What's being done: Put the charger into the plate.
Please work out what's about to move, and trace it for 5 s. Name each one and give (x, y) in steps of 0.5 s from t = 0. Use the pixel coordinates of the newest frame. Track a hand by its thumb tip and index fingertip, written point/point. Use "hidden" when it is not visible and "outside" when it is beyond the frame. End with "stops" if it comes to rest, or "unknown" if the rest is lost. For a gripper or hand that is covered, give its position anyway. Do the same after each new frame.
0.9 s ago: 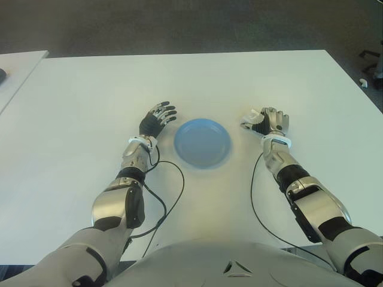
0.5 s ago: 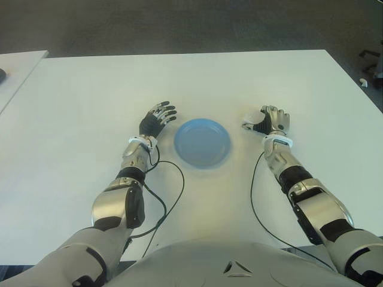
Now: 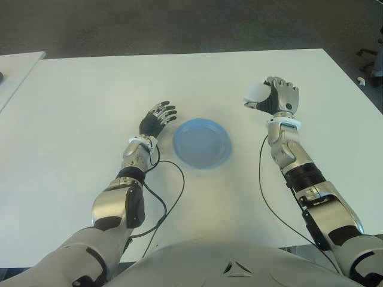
white charger: (259, 93) (235, 90) (223, 101) (212, 110) (207, 122) (202, 136) (199, 142) stops
right robot hand: (245, 105)/(264, 83) (221, 103)/(238, 79) (210, 114)/(225, 89) (201, 123)/(213, 99) (197, 133)/(208, 109) (194, 144)/(204, 121) (192, 146)/(200, 121) (191, 140)/(197, 115) (202, 132)/(209, 110) (228, 118)/(237, 103) (253, 103)/(265, 97)

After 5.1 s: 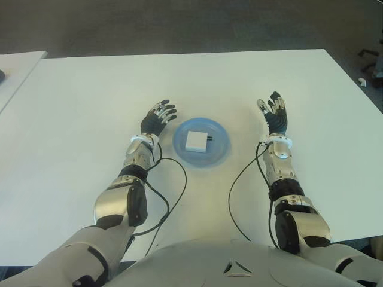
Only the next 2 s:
right robot hand: (259, 100)/(271, 96) (255, 108)/(265, 99) (252, 115)/(259, 103) (249, 119)/(255, 104) (247, 119)/(252, 105)

